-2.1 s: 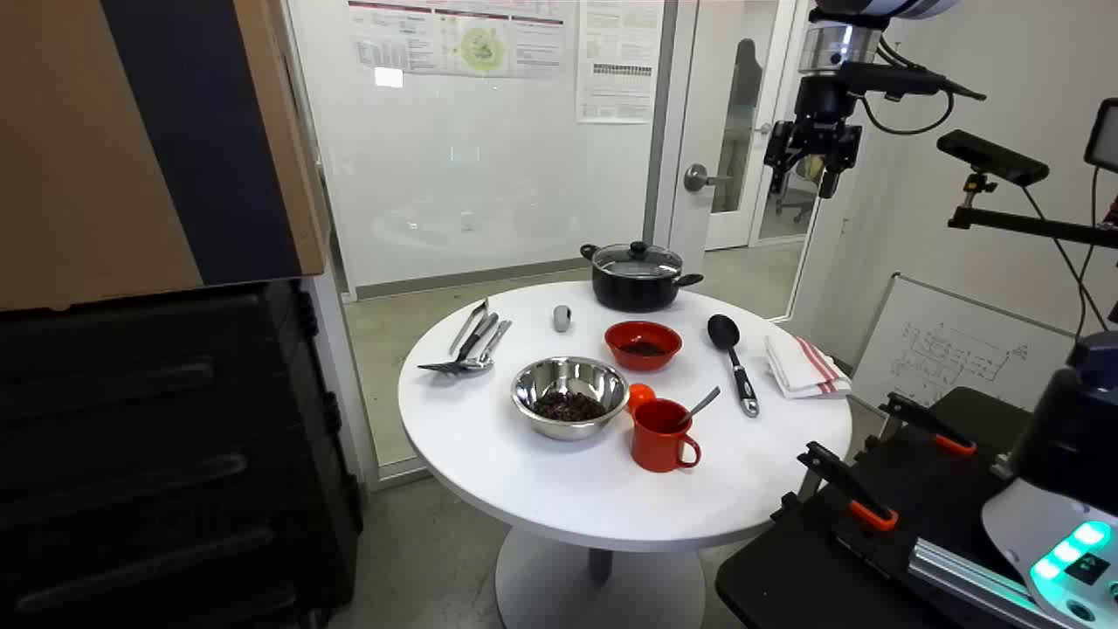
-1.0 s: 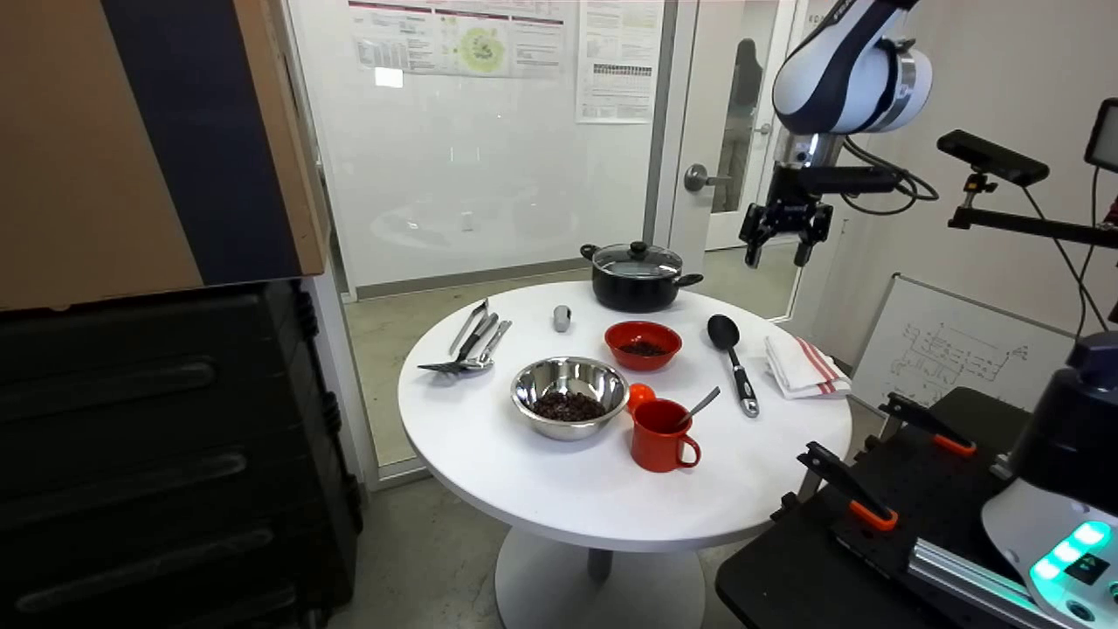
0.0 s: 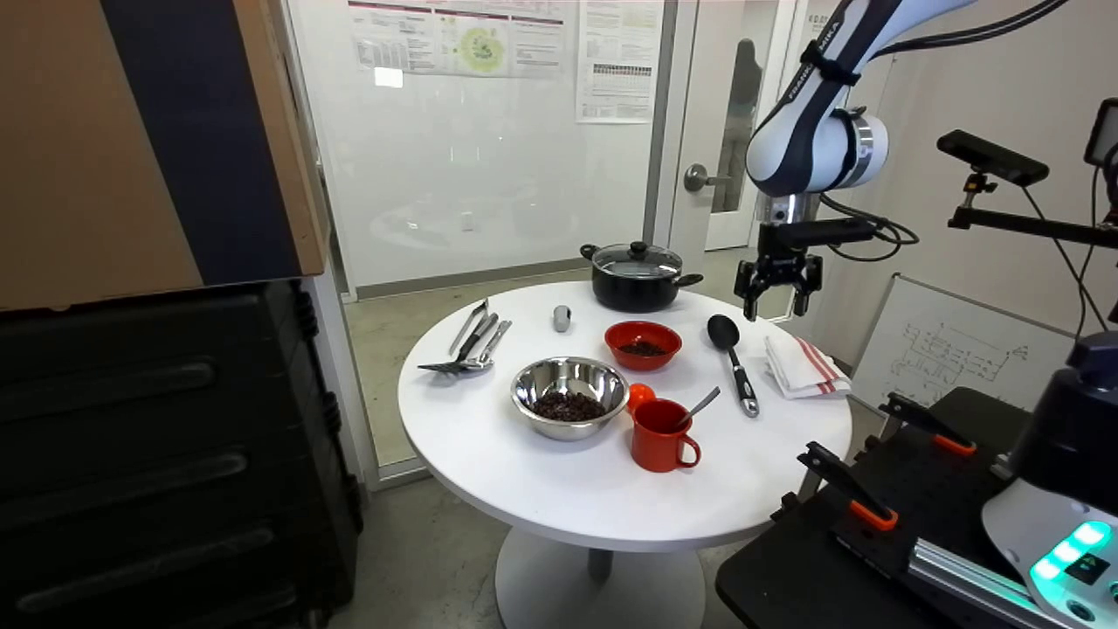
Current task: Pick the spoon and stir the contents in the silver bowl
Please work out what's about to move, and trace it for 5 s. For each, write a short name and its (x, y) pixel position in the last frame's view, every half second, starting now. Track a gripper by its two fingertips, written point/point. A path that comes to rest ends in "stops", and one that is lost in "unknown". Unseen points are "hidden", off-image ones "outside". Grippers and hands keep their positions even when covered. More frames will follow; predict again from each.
black serving spoon: (732, 362) (732, 362) (732, 362) (732, 362) (732, 362) (732, 362) (734, 362) (743, 330) (734, 294) (716, 292) (692, 298)
gripper: (796, 315)/(752, 321) (790, 349)/(747, 360) (794, 367)/(750, 381) (789, 376)/(743, 385) (772, 384)/(727, 392) (758, 391)/(731, 396) (753, 392)/(738, 395) (763, 358)/(748, 360) (766, 315)/(753, 321) (750, 300)/(741, 310) (747, 302)/(740, 312)

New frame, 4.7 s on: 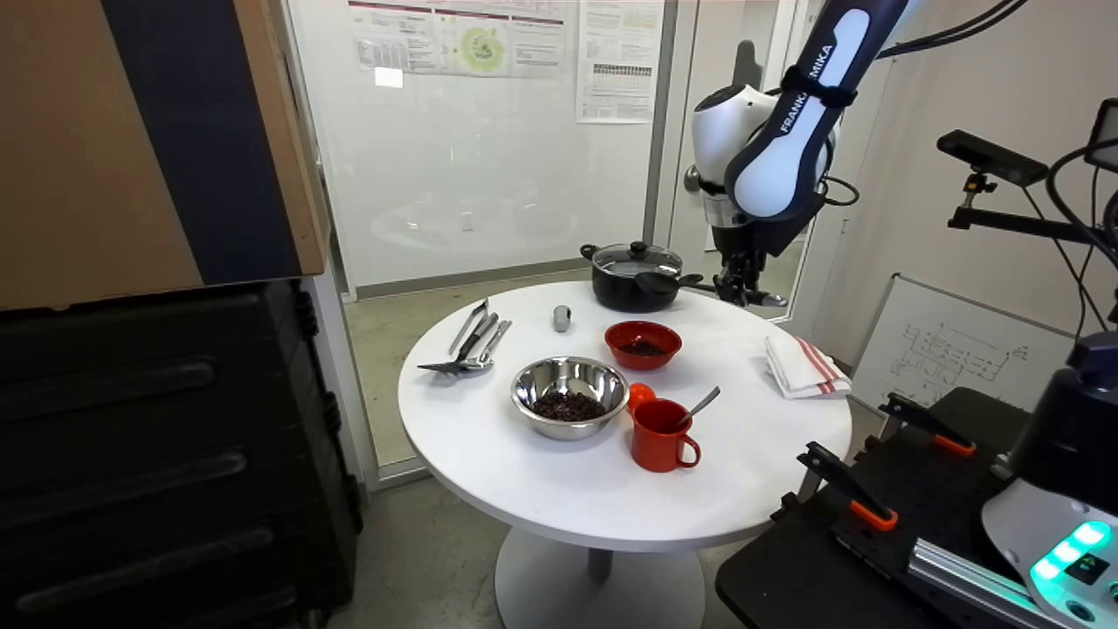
black serving spoon: (706, 290) (679, 305) (631, 302) (635, 319) (640, 328) (645, 337) (627, 342) stops
gripper: (750, 296)/(741, 306) (728, 308)/(722, 318) (681, 290)/(681, 302) (685, 289)/(692, 298) (692, 292)/(702, 299) (694, 296)/(703, 303) (671, 297)/(681, 304) (660, 288)/(671, 294) (651, 291)/(662, 297) stops

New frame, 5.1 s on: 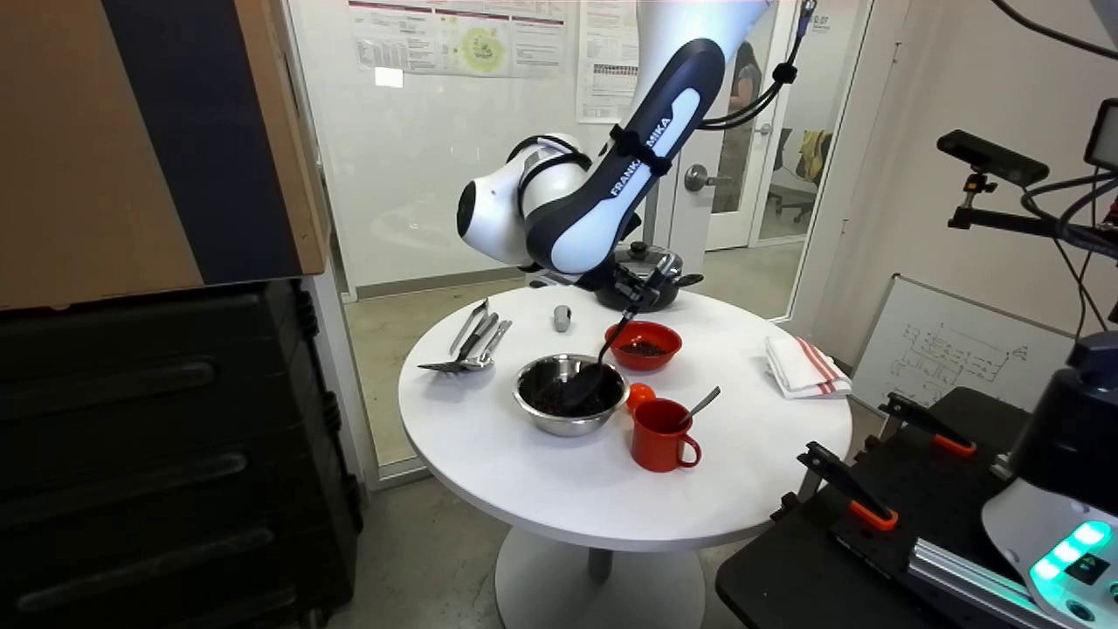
black serving spoon: (617, 339) (605, 344) (611, 342) (644, 329) (636, 335) (623, 339) (623, 343) (632, 340) (626, 346) (618, 347) (615, 341)
gripper: (647, 287)/(656, 296) (629, 305)/(638, 314) (645, 295)/(656, 303) (668, 271)/(679, 278) (659, 281)/(670, 290) (649, 291)/(659, 300) (642, 298)/(654, 304) (656, 280)/(667, 286) (649, 293)/(661, 300) stops

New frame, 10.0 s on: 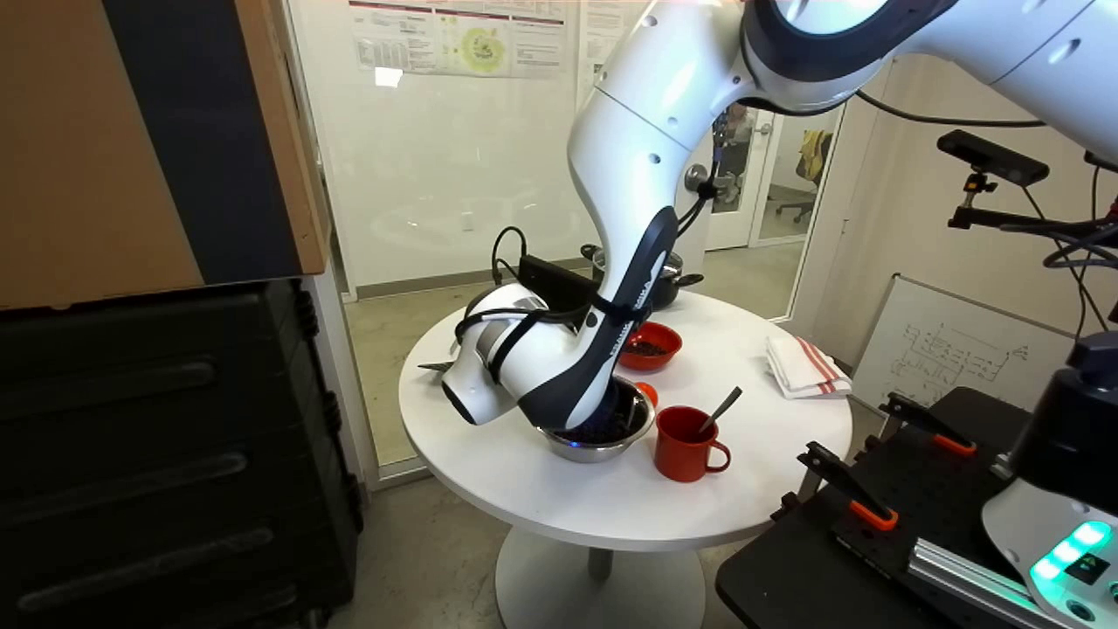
black serving spoon: (613, 344) (613, 356) (611, 358) (613, 349) (618, 352) (620, 357) (614, 354) (611, 349) (610, 347) (608, 329) (603, 294)
gripper: (633, 279)/(647, 285) (630, 291)/(644, 295) (627, 295)/(641, 301) (626, 280)/(640, 287) (630, 275)/(645, 281) (627, 290)/(642, 293) (623, 289)/(637, 295) (624, 281)/(638, 288) (628, 274)/(642, 280) (630, 264)/(643, 269) (632, 228)/(645, 235)

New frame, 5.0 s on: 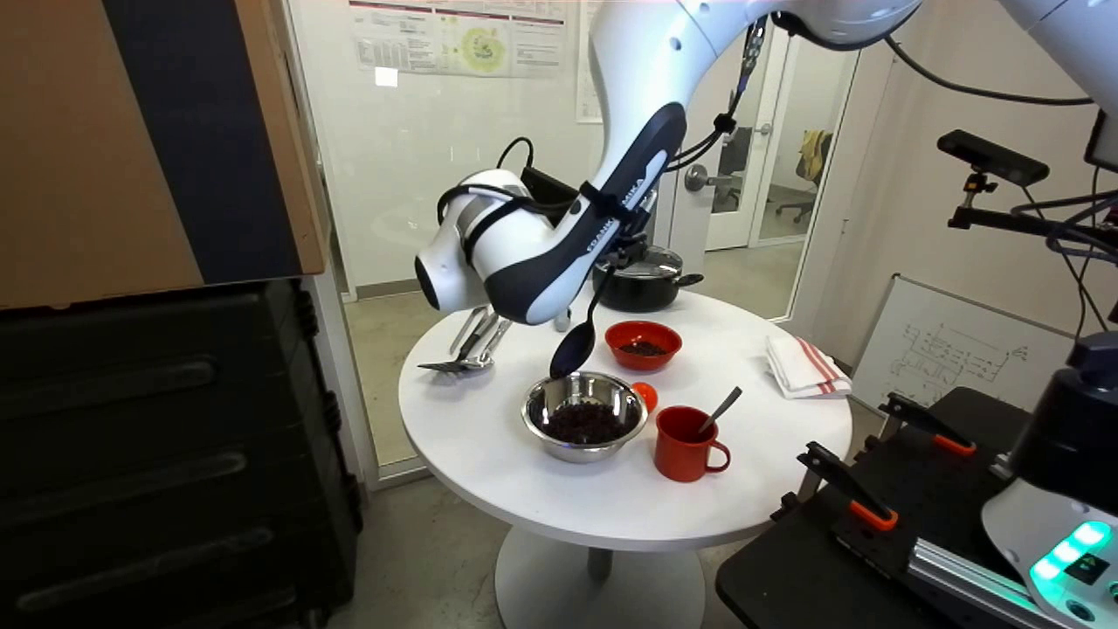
black serving spoon: (603, 294) (630, 277) (660, 281) (690, 286) (683, 290) (698, 282) (709, 275) (729, 261) (738, 259) (730, 272) (722, 285)
gripper: (632, 228)/(645, 235) (675, 230)/(684, 240) (734, 252)/(738, 264) (746, 263)/(750, 276) (738, 280)/(737, 291) (748, 286)/(740, 296) (753, 282)/(743, 292) (775, 258)/(766, 269) (802, 231)/(796, 242) (797, 248)/(792, 260) (769, 262)/(764, 274)

